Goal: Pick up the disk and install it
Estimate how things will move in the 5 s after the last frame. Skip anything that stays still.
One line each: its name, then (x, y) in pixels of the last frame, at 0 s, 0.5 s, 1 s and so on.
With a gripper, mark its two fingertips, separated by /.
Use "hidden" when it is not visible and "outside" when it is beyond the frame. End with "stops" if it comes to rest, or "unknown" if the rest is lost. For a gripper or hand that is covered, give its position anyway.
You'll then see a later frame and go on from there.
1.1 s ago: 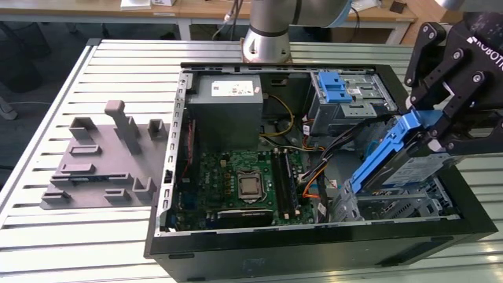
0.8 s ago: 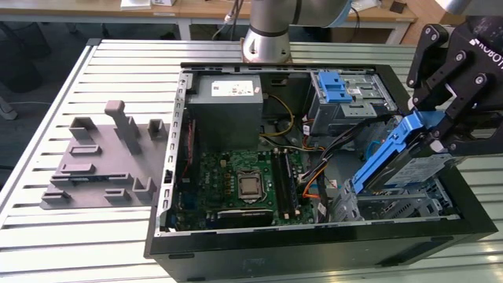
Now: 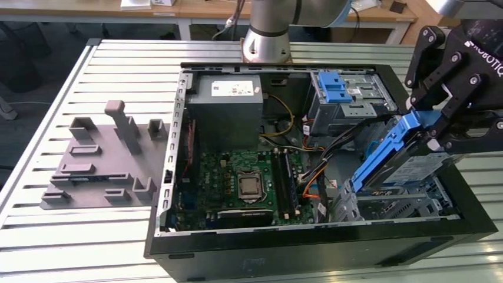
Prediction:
hard disk in blue caddy: (404, 157) (403, 159) (401, 160) (400, 161) (399, 162) (398, 163) (397, 164) (392, 173) (385, 183) (378, 193) (374, 200)
gripper: (405, 130)/(416, 150) (405, 131)/(415, 151) (404, 133)/(414, 154) (402, 135)/(412, 156) (401, 137)/(410, 158) (400, 139)/(409, 159) (398, 140)/(408, 160) (397, 142)/(407, 162) (394, 142)/(406, 167) (392, 145)/(403, 170) (391, 150)/(399, 169)

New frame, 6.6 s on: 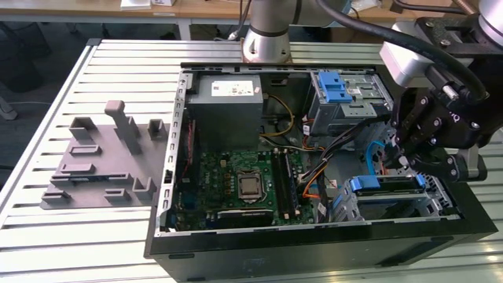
gripper: (392, 163)/(392, 164) (391, 164)/(392, 164) (391, 164)/(391, 165) (391, 165)/(391, 165) (389, 166)/(390, 167) (387, 169)/(388, 169) (385, 172)/(385, 172) (384, 173)/(384, 174) (383, 175)/(383, 175) stops

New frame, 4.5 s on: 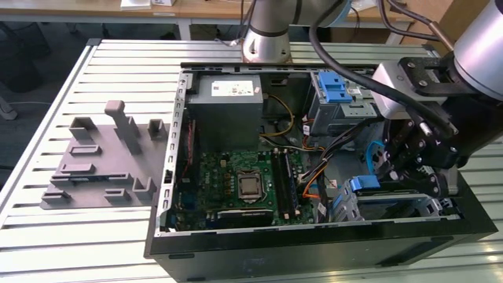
gripper: (384, 176)/(385, 177) (383, 178)/(383, 178) (382, 179)/(382, 180) (381, 180)/(381, 181) (381, 181)/(381, 181) (380, 181)/(380, 182) (379, 182)/(380, 183) (379, 183)/(379, 183) stops

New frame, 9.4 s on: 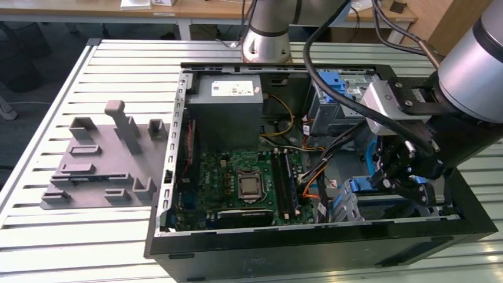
gripper: (378, 184)/(378, 184) (380, 182)/(380, 182) (380, 182)/(381, 182) (384, 182)/(384, 182) (385, 181)/(385, 181) (388, 177)/(389, 177) (390, 176)/(390, 176) (397, 176)/(397, 176) (400, 174)/(400, 174) (404, 169)/(404, 170) (406, 168)/(406, 168)

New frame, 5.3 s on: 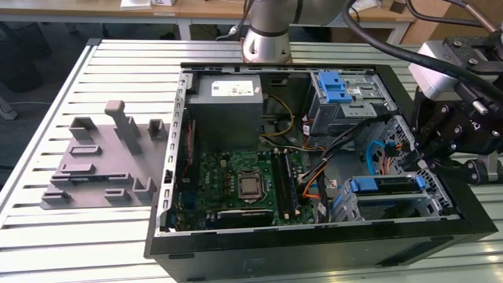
gripper: (409, 167)/(409, 167) (414, 165)/(414, 166) (418, 163)/(418, 164) (418, 161)/(419, 162) (416, 156)/(416, 157) (416, 152)/(416, 153) (416, 149)/(416, 149) (418, 148)/(419, 149) (416, 143)/(420, 151) (415, 139)/(420, 151) (414, 138)/(419, 151)

